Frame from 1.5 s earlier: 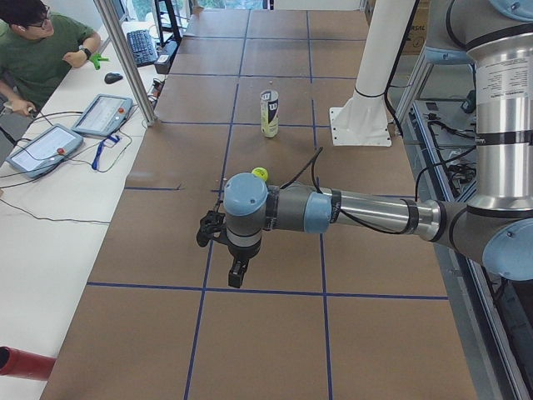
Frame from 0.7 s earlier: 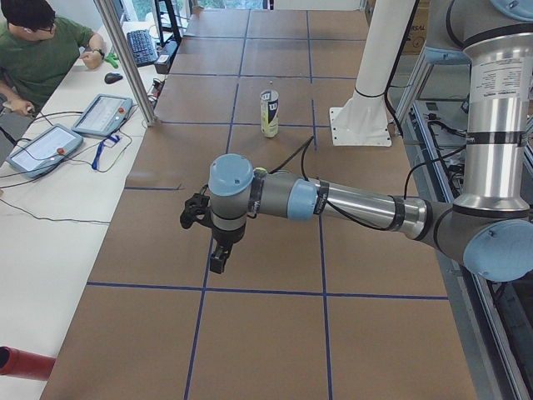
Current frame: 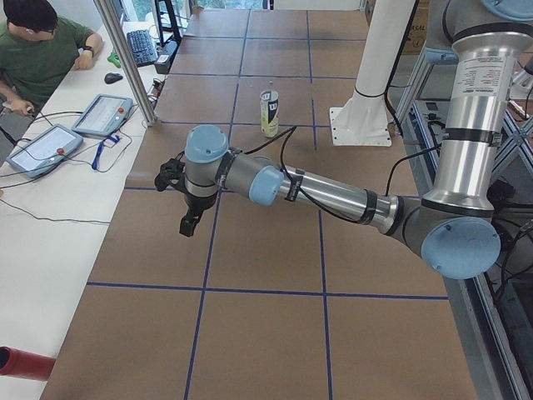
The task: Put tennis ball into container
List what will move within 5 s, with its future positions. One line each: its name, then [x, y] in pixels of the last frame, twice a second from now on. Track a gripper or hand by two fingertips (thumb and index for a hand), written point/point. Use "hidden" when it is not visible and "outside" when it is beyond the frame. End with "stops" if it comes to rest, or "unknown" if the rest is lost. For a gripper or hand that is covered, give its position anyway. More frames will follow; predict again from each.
yellow tennis ball: hidden hidden hidden [259, 176] [259, 176] [259, 176] [260, 173] [262, 162] [262, 131] [262, 101] [264, 85]
human hand on the left: [33, 108]/[30, 116] [48, 87]/[48, 94] [63, 65]/[65, 72] [74, 54]/[78, 61] [82, 55]/[86, 63] [90, 56]/[95, 64] stops
robot's left gripper: [195, 221]/[209, 198] [217, 184]/[224, 165] [237, 175]/[239, 157] [248, 177]/[250, 159] [253, 183]/[254, 167] [255, 185]/[257, 169] [256, 184]/[257, 172] [259, 174]/[260, 163] [255, 143]/[255, 132] [259, 111]/[258, 100] [263, 92]/[260, 82]

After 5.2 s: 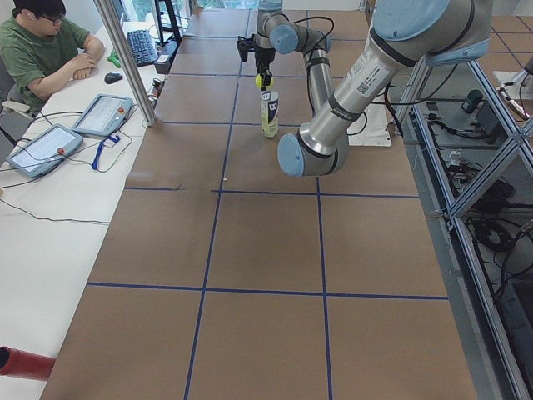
yellow tennis ball: [264, 82] [266, 87] [267, 93] [269, 98] hidden hidden hidden hidden [269, 100] stops
human hand on the left: [92, 57]/[97, 65] [98, 62]/[104, 69] [104, 67]/[112, 73] [110, 72]/[119, 76] [113, 73]/[122, 78] [114, 73]/[123, 79] [112, 74]/[120, 80] [110, 75]/[117, 80] [109, 75]/[114, 80] stops
human hand on the right: [75, 71]/[76, 79] [66, 54]/[65, 57] [58, 38]/[55, 35] [49, 21]/[45, 12] [49, 21]/[45, 12] [50, 21]/[45, 12] [51, 21]/[46, 11] [52, 20]/[47, 11] [52, 21]/[47, 12] [48, 34]/[43, 23] [58, 41]/[56, 32]
robot's left gripper: [264, 91]/[260, 81] [267, 94]/[263, 84] [268, 96]/[263, 84] [268, 97]/[265, 82] [241, 117]/[247, 102] [208, 174]/[221, 157] [227, 251]/[236, 226] [249, 289]/[256, 259] [248, 292]/[255, 262] [242, 287]/[250, 257] [242, 286]/[250, 256]

